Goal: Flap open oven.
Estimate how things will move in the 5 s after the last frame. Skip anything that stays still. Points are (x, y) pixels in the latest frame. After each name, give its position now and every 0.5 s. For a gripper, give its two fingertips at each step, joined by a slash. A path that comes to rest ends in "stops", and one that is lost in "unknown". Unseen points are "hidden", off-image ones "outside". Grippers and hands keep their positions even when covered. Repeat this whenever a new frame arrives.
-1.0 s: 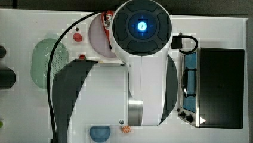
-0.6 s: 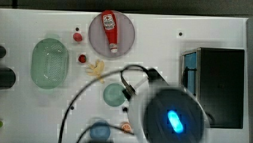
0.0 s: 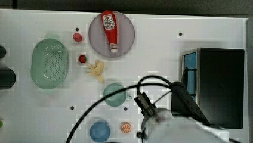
blue oven door with black handle: (190, 82) (190, 82) (190, 82) (190, 82) (190, 82) (190, 82) (190, 82) (186, 82) (180, 81) (174, 81) (168, 81)
gripper: (156, 122)/(144, 104) (151, 113)/(145, 106) (190, 108)/(182, 102) (213, 97)/(204, 94) (204, 88)/(197, 87) (198, 84)/(192, 84) (197, 84)/(190, 84) (193, 85)/(187, 85) (177, 82)/(171, 83) (160, 82)/(155, 83) (155, 82)/(150, 83)

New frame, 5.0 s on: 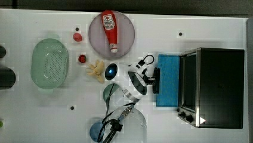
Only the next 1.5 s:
gripper: (155, 82)/(150, 83) (147, 78)/(142, 76) (146, 65)/(140, 60) (154, 81)/(146, 73)

